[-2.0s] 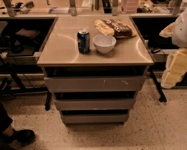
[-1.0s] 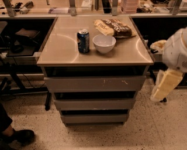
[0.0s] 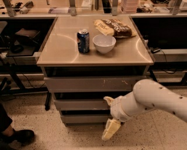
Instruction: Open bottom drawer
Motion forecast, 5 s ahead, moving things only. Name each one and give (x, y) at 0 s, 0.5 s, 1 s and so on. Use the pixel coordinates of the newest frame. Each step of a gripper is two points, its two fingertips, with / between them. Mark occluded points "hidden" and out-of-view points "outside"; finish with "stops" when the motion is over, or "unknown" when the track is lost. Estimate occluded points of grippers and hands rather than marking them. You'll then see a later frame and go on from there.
robot gripper with yellow fingers: (104, 98)/(104, 139) (105, 98)/(103, 137) (105, 98)/(102, 136) (109, 101)/(106, 137) (111, 100)/(107, 135) (111, 100)/(107, 134) (112, 100)/(107, 133) (111, 103)/(105, 135) (107, 109)/(101, 138) (107, 113)/(101, 142) (107, 116)/(101, 143)

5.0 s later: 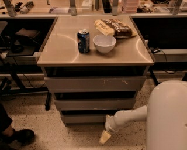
robot gripper with yellow fingers: (107, 116)/(101, 143) (110, 115)/(102, 139) (110, 115)/(102, 137) (109, 114)/(100, 136) (109, 113)/(99, 134) (108, 112)/(98, 133) (107, 112)/(97, 131) (106, 111)/(97, 131) (106, 111)/(96, 131) (105, 111)/(97, 127) (104, 112)/(98, 122)

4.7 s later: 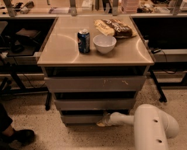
gray drawer: (95, 105) (95, 107) (95, 107) (95, 111) (95, 113) (95, 114) (95, 114) (95, 115) (95, 115) (95, 116) (95, 118)
robot gripper with yellow fingers: (105, 112)/(97, 124) (104, 113)/(99, 122) (103, 114)/(99, 121) (104, 119)/(101, 125) (104, 121)/(102, 127) (104, 122)/(102, 128) (105, 123)/(103, 129) (105, 123)/(103, 129) (105, 124)/(103, 130) (105, 125)/(103, 131) (106, 127)/(104, 133)

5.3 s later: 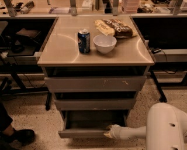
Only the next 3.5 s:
gray drawer: (95, 119) (95, 120) (95, 124) (95, 126) (95, 128) stops
robot gripper with yellow fingers: (107, 128)/(104, 134) (106, 130)/(104, 135) (107, 134)/(105, 141) (107, 136)/(105, 142) (108, 137)/(105, 145) (109, 139)/(105, 146) stops

